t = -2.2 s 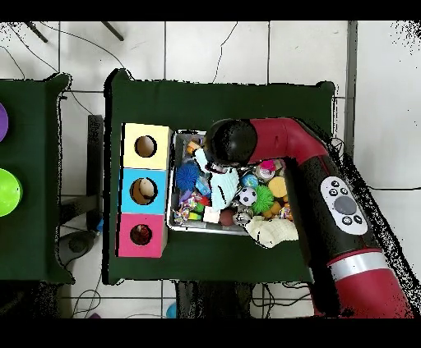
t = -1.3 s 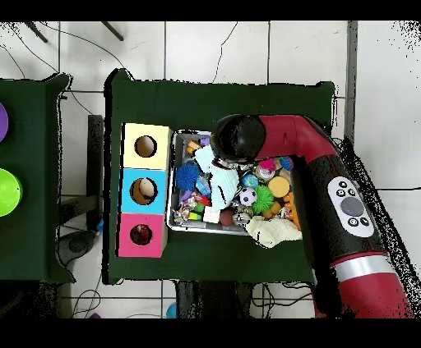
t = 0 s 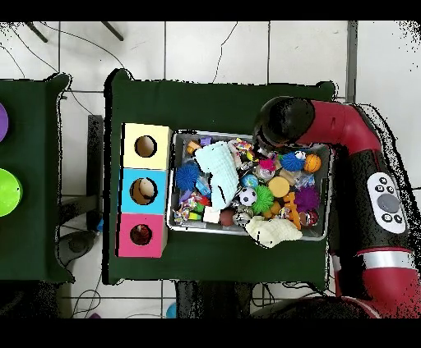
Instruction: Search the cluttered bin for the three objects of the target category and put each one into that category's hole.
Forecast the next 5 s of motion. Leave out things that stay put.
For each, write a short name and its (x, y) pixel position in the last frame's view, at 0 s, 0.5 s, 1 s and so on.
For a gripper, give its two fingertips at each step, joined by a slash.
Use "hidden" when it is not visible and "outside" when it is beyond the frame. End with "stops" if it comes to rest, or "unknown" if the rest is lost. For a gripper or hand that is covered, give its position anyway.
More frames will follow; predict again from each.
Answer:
cream cloth: (273, 232) (273, 232) (273, 232) (273, 232) (273, 232) (272, 232) (270, 233) (268, 234) (267, 234) (265, 234) (262, 235)
gripper: (260, 155)/(266, 144) (278, 156)/(284, 144) (290, 169)/(296, 157) (293, 194)/(299, 183) (286, 209)/(292, 198) (288, 226)/(293, 215) (286, 232)/(291, 221) (281, 234)/(285, 223) (283, 229)/(283, 229) (282, 229)/(282, 229) (273, 227)/(273, 227)

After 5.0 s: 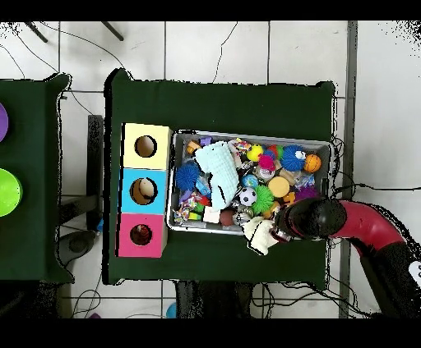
cream cloth: (262, 235) (261, 235) (258, 231) (250, 227) (245, 224) (241, 224) (239, 225) (238, 224) (237, 221) stops
gripper: (274, 227)/(274, 227) (268, 228)/(268, 228) (260, 219)/(260, 219) (252, 217)/(252, 217) (247, 214)/(247, 214) (246, 216)/(246, 216) (244, 221)/(244, 221) (243, 220)/(243, 220) (241, 218)/(241, 218) (237, 224)/(239, 212) (237, 223)/(240, 211)

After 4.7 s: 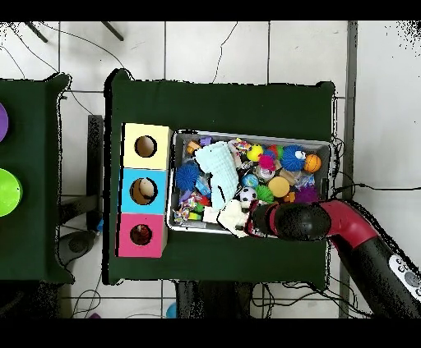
cream cloth: (236, 219) (236, 217) (237, 217) (239, 217) (239, 218) (239, 218) (239, 218) (239, 218) (240, 219) (242, 223) (259, 239)
light blue cloth: (219, 173) (219, 173) (219, 173) (219, 173) (219, 173) (221, 173) (222, 173) (222, 174) (223, 175) (224, 181) (234, 207)
gripper: (237, 224)/(239, 212) (238, 221)/(240, 209) (230, 212)/(233, 200) (208, 204)/(210, 192) (208, 194)/(209, 181) (225, 192)/(227, 180) (227, 192)/(229, 180) (227, 186)/(228, 184) (229, 186)/(229, 186) (232, 202)/(232, 202) (247, 232)/(247, 232)

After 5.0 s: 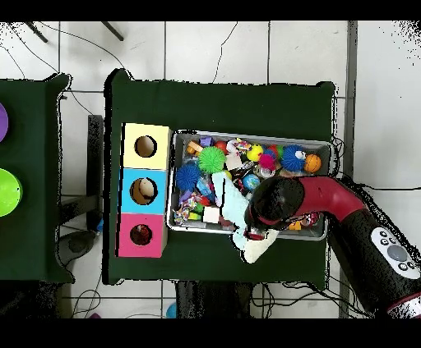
cream cloth: (259, 239) (261, 240) (261, 238) (261, 237) (266, 243) (277, 246) stops
light blue cloth: (234, 207) (238, 210) (236, 207) (235, 206) (234, 205) (235, 205) (236, 205) (239, 204) stops
gripper: (247, 232)/(247, 232) (250, 232)/(250, 232) (247, 226)/(247, 226) (245, 222)/(245, 222) (242, 228)/(243, 215) (243, 228)/(244, 215) (246, 228)/(247, 215) (250, 225)/(251, 212) (253, 221)/(254, 209) (251, 221)/(252, 208) (242, 220)/(243, 208)

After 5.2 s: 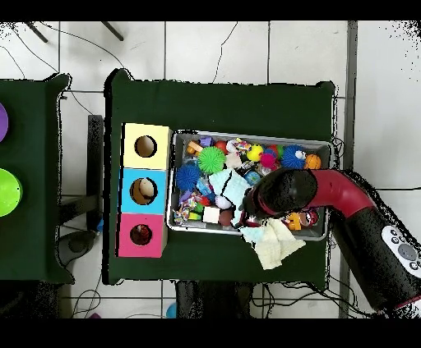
gripper: (238, 223)/(239, 210) (245, 221)/(246, 207) (252, 213)/(254, 199) (257, 201)/(259, 188) (263, 191)/(264, 178) (268, 186)/(269, 173) (269, 180)/(269, 168) (270, 182)/(270, 169) (275, 185)/(276, 172) (291, 194)/(293, 181) (293, 209)/(295, 197)

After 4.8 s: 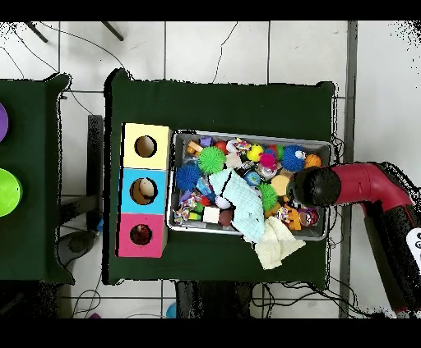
gripper: (293, 199)/(295, 187) (289, 212)/(291, 200) (270, 212)/(272, 200) (261, 211)/(262, 199) (260, 212)/(262, 200) (263, 212)/(264, 200) (266, 211)/(267, 199) (266, 209)/(267, 197) (268, 207)/(268, 195) (271, 207)/(270, 195) (276, 208)/(275, 196)

